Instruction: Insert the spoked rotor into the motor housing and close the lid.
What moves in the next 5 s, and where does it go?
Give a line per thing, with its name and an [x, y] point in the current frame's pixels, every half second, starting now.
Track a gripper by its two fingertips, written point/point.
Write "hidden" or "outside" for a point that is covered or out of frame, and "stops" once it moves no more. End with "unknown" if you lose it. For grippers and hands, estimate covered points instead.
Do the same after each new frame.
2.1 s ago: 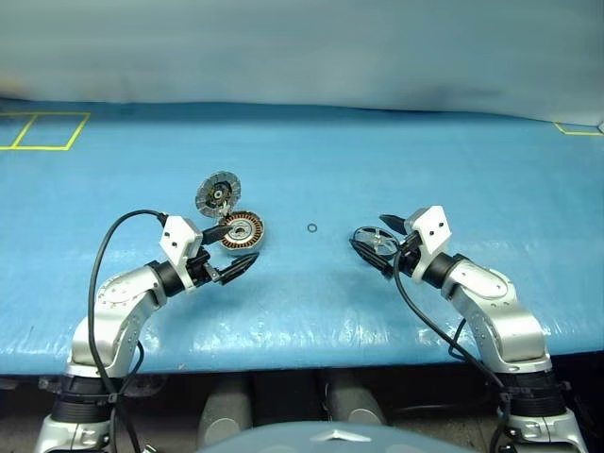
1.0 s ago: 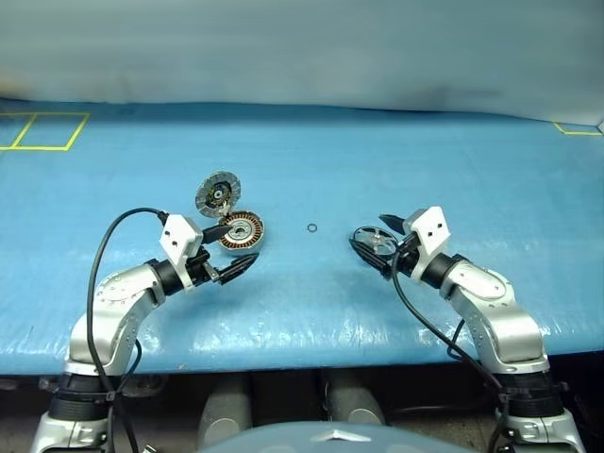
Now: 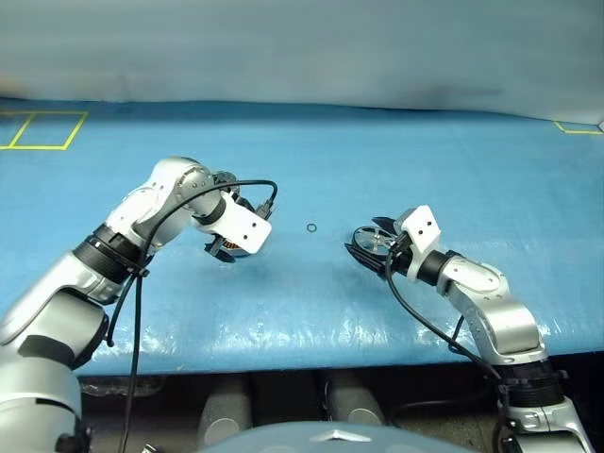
motor housing with copper coils: [240, 233] [240, 233] [241, 233] [243, 234] [244, 235] [253, 239] [287, 253] [290, 261] [288, 261] stops
round metal motor lid: [217, 194] [218, 194] [219, 194] [222, 194] [228, 195] [242, 198] [281, 208] [290, 216] [287, 215] [285, 214] [282, 214]
left gripper: [259, 223]/[235, 261] [255, 226]/[228, 265] [250, 226]/[221, 265] [251, 227]/[222, 265] [255, 227]/[229, 262] [264, 228]/[240, 262] [292, 237]/[266, 273] [297, 241]/[263, 279] [265, 233]/[255, 264] [232, 226]/[247, 248] [235, 224]/[252, 245]
right gripper: [371, 219]/[343, 243] [371, 219]/[344, 244] [371, 219]/[344, 244] [373, 220]/[345, 245] [375, 221]/[347, 246] [381, 224]/[352, 247] [394, 229]/[364, 252] [394, 224]/[361, 245] [375, 214]/[345, 235] [357, 204]/[329, 225] [327, 209]/[305, 230]

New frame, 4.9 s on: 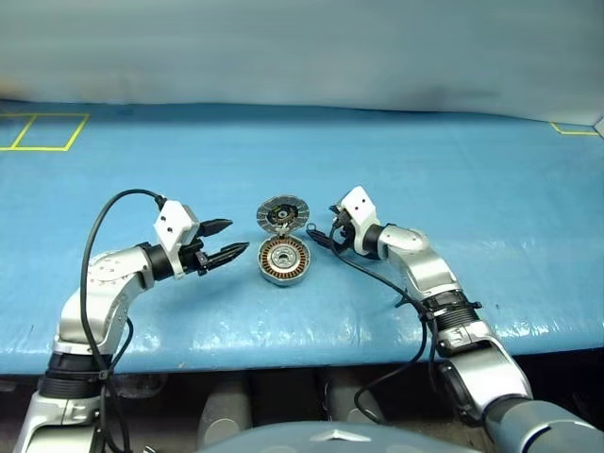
small black ring washer: [311, 227] [311, 227] [315, 230] [320, 235] [298, 249] [284, 257] stops
left gripper: [233, 222]/[250, 243] [243, 235]/[260, 256] [249, 240]/[265, 261] [258, 242]/[274, 263] [257, 245]/[273, 268] [256, 247]/[271, 271] [255, 248]/[270, 271] [254, 248]/[268, 272] [255, 249]/[268, 273] stops
right gripper: [328, 208]/[306, 230] [319, 215]/[303, 230] [318, 224]/[310, 230] [324, 230]/[316, 237] [301, 243]/[294, 250] [288, 250]/[280, 259] [289, 247]/[276, 260] [291, 243]/[272, 261] [350, 236]/[333, 252] [394, 234]/[375, 246] [394, 252]/[384, 262]

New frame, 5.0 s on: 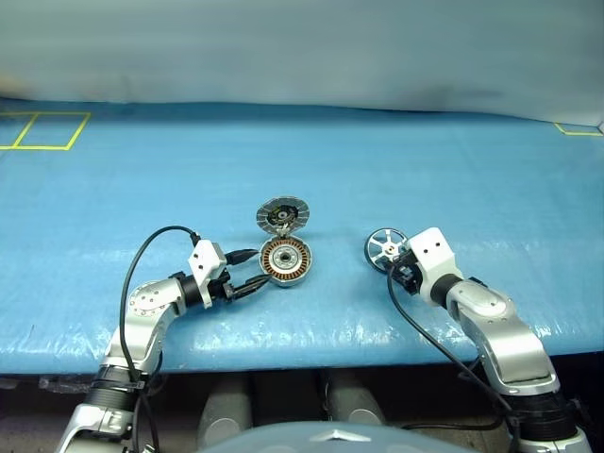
spoked metal rotor: [388, 250] [380, 240] [338, 246] [339, 249] [337, 248] [338, 247] [335, 248] stops
right gripper: [394, 252]/[384, 262] [390, 243]/[386, 248] [360, 237]/[355, 243] [346, 238]/[335, 247] [343, 247]/[333, 257] [345, 246]/[334, 256] [343, 243]/[329, 251] [361, 229]/[343, 247] [348, 231]/[341, 257] [345, 242]/[338, 262] [348, 247]/[343, 259]

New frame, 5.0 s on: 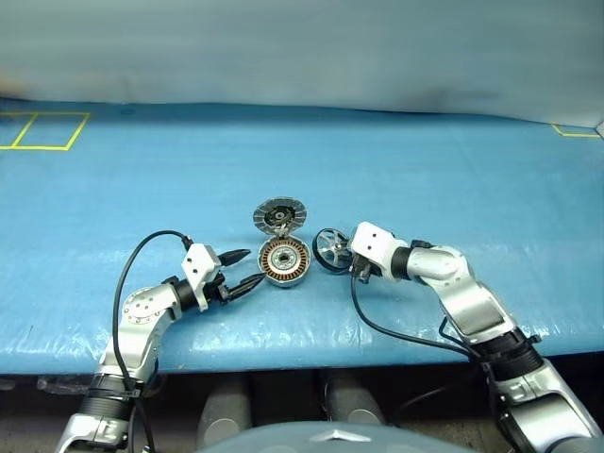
spoked metal rotor: [333, 251] [362, 241] [360, 243] [361, 243] [362, 242] [349, 242] [317, 243] [293, 248] [292, 249] [287, 254] [283, 255]
left gripper: [252, 251]/[266, 274] [252, 248]/[266, 272] [251, 249]/[266, 272] [249, 251]/[264, 274] [248, 252]/[264, 274] [249, 254]/[264, 276] [250, 260]/[264, 281] [251, 265]/[264, 286] stops
right gripper: [348, 247]/[343, 259] [376, 238]/[371, 247] [373, 235]/[364, 244] [382, 238]/[374, 249] [381, 240]/[374, 249] [365, 244]/[359, 251] [328, 250]/[325, 257] [306, 253]/[302, 260] [306, 253]/[302, 260] [307, 249]/[297, 266] [319, 226]/[300, 251]

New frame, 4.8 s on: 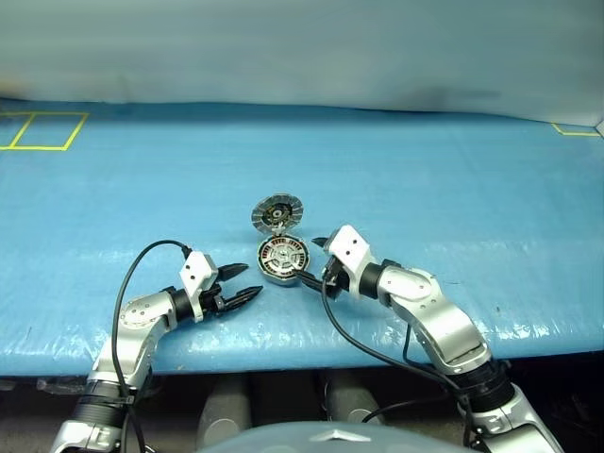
round metal motor lid: [277, 214] [276, 215] [276, 218] [279, 242] [278, 257] stops
left gripper: [249, 265]/[263, 286] [248, 265]/[263, 286] [246, 265]/[261, 285] [238, 257]/[254, 277] [233, 250]/[250, 268] [240, 234]/[259, 251] [262, 229]/[282, 253] [275, 234]/[293, 263] [274, 234]/[292, 264] [268, 222]/[287, 251] [275, 224]/[293, 254]
right gripper: [311, 240]/[293, 271] [330, 205]/[312, 222] [294, 185]/[285, 192] [277, 219]/[273, 223] [280, 247]/[277, 251] [294, 220]/[291, 223] [309, 206]/[305, 209] [311, 210]/[308, 213] [311, 210]/[309, 214] [311, 211]/[308, 215] [309, 233]/[305, 237]

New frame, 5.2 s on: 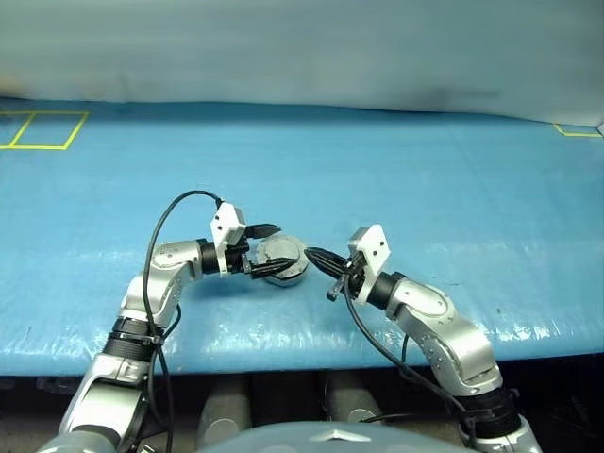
left gripper: [281, 228]/[298, 260] [283, 237]/[295, 263] [281, 229]/[295, 254] [262, 235]/[278, 256] [243, 243]/[261, 262] [243, 243]/[261, 262] [243, 243]/[261, 262] [243, 243]/[260, 263] [243, 240]/[261, 259] [252, 236]/[265, 250] [271, 247]/[274, 250]
right gripper: [308, 247]/[304, 251] [310, 254]/[306, 257] [310, 253]/[306, 256] [299, 248]/[290, 258] [288, 243]/[272, 262] [291, 237]/[268, 267] [289, 241]/[270, 266] [291, 240]/[274, 266] stops

